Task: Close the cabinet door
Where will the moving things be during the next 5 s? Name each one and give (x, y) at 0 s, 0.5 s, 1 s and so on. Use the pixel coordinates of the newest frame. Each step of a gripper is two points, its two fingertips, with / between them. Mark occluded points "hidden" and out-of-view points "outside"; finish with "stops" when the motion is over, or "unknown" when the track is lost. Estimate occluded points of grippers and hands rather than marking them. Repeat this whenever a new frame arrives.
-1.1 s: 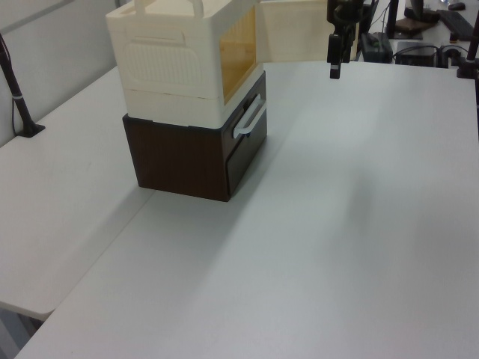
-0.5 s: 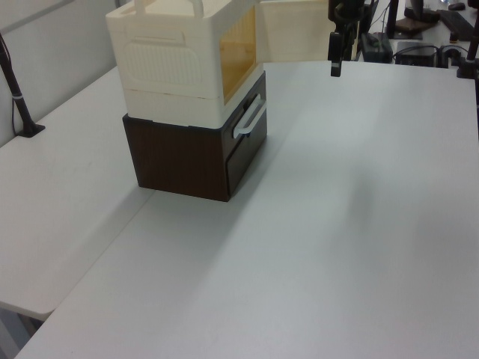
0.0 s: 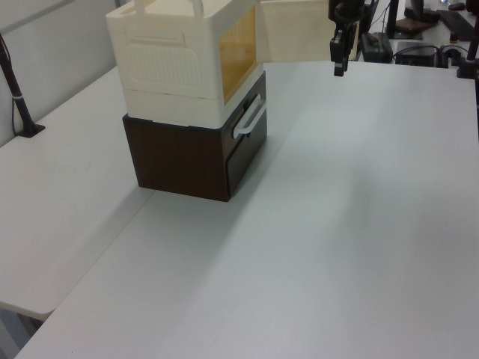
cream cabinet door with orange handle: (308, 31) (308, 31) (308, 31) (308, 31) (308, 31) (304, 35) (290, 47) (263, 54) (251, 54) (244, 53) (240, 52)
gripper: (344, 69)/(340, 74) (341, 69)/(341, 69) (340, 17)/(340, 17) outside outside (343, 1)/(342, 1) (322, 11)/(322, 11) (318, 14)/(318, 14) (277, 28)/(277, 28) (251, 27)/(251, 27) (248, 28)/(248, 28)

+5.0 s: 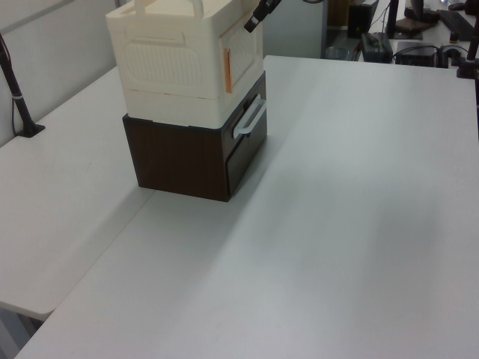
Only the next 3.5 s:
gripper: (248, 28)/(248, 28) (247, 34)/(247, 35) (244, 29)/(244, 29) (248, 38)/(247, 38) (304, 54)/(304, 55) (343, 54)/(342, 56) (354, 54)/(350, 65) (358, 47)/(351, 62)

